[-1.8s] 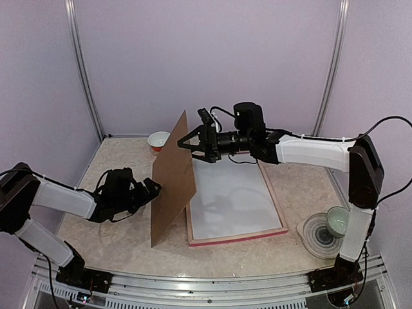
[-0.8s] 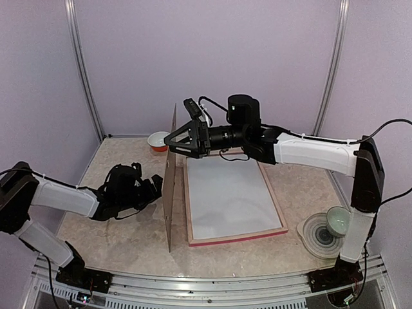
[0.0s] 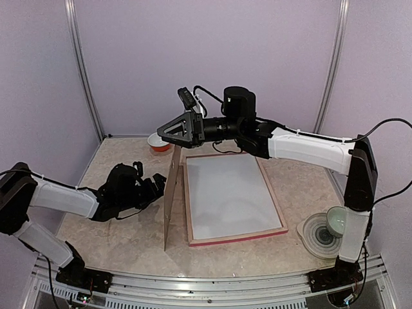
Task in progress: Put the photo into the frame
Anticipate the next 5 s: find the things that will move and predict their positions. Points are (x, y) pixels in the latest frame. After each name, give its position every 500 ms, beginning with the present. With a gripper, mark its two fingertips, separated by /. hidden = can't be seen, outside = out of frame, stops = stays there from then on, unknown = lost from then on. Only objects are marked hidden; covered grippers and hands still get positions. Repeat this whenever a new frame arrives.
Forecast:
brown backing board: (172, 175) (174, 174) (166, 174) (163, 176) (159, 178) (157, 180) (155, 181) (155, 183) (155, 186) (151, 176) (159, 164)
robot's left gripper: (156, 194)/(172, 182) (159, 194)/(174, 182) (144, 159)/(156, 144) (142, 152)/(152, 137) (137, 153)/(147, 137) (134, 150)/(142, 137) (133, 153)/(140, 142) (134, 160)/(136, 157) (130, 166)/(130, 165) (122, 158)/(122, 158) (122, 148)/(123, 148)
robot's right gripper: (159, 133)/(163, 139) (154, 130)/(158, 135) (153, 138)/(158, 144) (153, 146)/(159, 152) (162, 168)/(170, 174) (167, 175)/(176, 180) (171, 179)/(180, 184) (172, 182)/(181, 186) (172, 183)/(182, 188) (188, 169)/(198, 175) (233, 146)/(247, 156)

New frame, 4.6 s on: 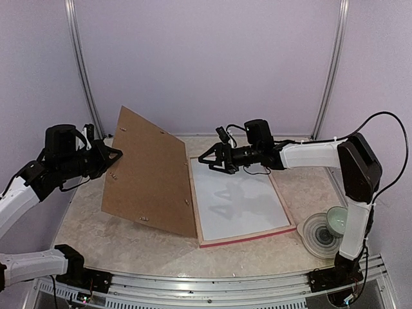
brown backing board: (150, 173) (162, 162) (172, 157) (179, 157) (181, 165) (184, 172) (188, 179) stops
red-edged wooden picture frame: (237, 198) (237, 198) (237, 198) (237, 198) (230, 197) (223, 197) stops
robot's left gripper: (120, 153)/(121, 153) (126, 150)/(126, 150) (130, 152)/(130, 152) (134, 154)/(134, 154) (138, 158)/(138, 158) (139, 163)/(139, 163) (149, 173)/(149, 173) stops
robot's right gripper: (200, 159)/(210, 167) (244, 148)/(260, 158) (267, 163)/(283, 175) (261, 168)/(276, 180) (254, 172)/(268, 184) (253, 169)/(270, 179) (252, 132)/(270, 140) (239, 144)/(256, 148) (238, 151)/(256, 154) (239, 154)/(258, 157) (239, 156)/(257, 158)

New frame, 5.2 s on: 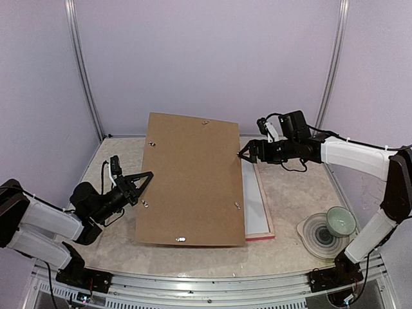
robot's right gripper: (239, 155)/(257, 157) (239, 154)/(258, 156) (239, 153)/(258, 155) (240, 156)/(259, 157) (244, 163)/(258, 167) (239, 170)/(247, 176) (231, 172)/(233, 178) (228, 172)/(228, 176) (226, 175)/(225, 179) stops

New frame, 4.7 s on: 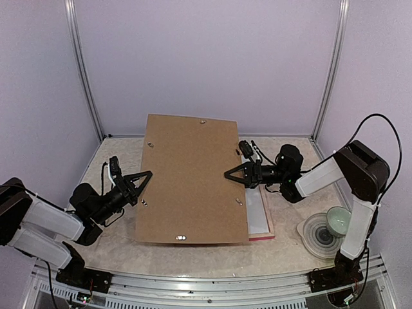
brown backing board: (192, 180) (192, 182) (194, 184) (203, 186) (212, 187) (218, 188) (223, 189) stops
robot's left gripper: (151, 173)/(151, 173) (151, 176)/(150, 173) (150, 179)/(148, 170) (150, 181)/(148, 170) (148, 179)/(145, 167) (147, 179)/(145, 168) (145, 179)/(143, 167) (143, 180)/(140, 168) stops
robot's right gripper: (225, 176)/(224, 177) (225, 176)/(224, 177) (226, 176)/(226, 176) (231, 176)/(231, 176) (241, 177)/(241, 177) (249, 176)/(249, 176) (251, 178)/(251, 178) stops

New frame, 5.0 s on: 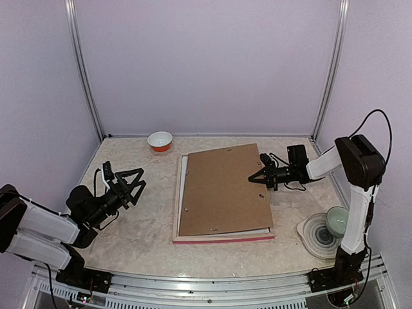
robot's left gripper: (144, 182)/(142, 170) (145, 183)/(143, 172) (145, 184)/(144, 172) (148, 186)/(146, 174) (151, 187)/(149, 174) stops
robot's right gripper: (250, 179)/(250, 180) (249, 178)/(249, 179) (249, 177)/(249, 177) (249, 178)/(249, 178) (249, 178)/(249, 178) (245, 176)/(245, 178) (241, 178)/(245, 185) (241, 179)/(249, 187) (243, 180)/(254, 186) (245, 182)/(257, 187) (247, 183)/(259, 187)

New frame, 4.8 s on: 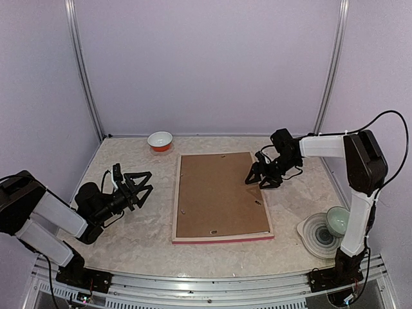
robot's left gripper: (152, 186)/(150, 174) (150, 185)/(150, 173) (151, 187)/(151, 174) (151, 188)/(152, 175) (153, 180)/(163, 168) (157, 186)/(176, 180) (159, 182)/(178, 179) (167, 192)/(182, 190) (173, 195)/(181, 195) (168, 189)/(181, 187) (167, 157)/(179, 156)
robot's right gripper: (246, 182)/(259, 187) (246, 182)/(260, 186) (246, 183)/(259, 186) (246, 181)/(259, 184) (252, 178)/(267, 179) (254, 189)/(269, 190) (254, 188)/(269, 188) (255, 185)/(270, 185) stops

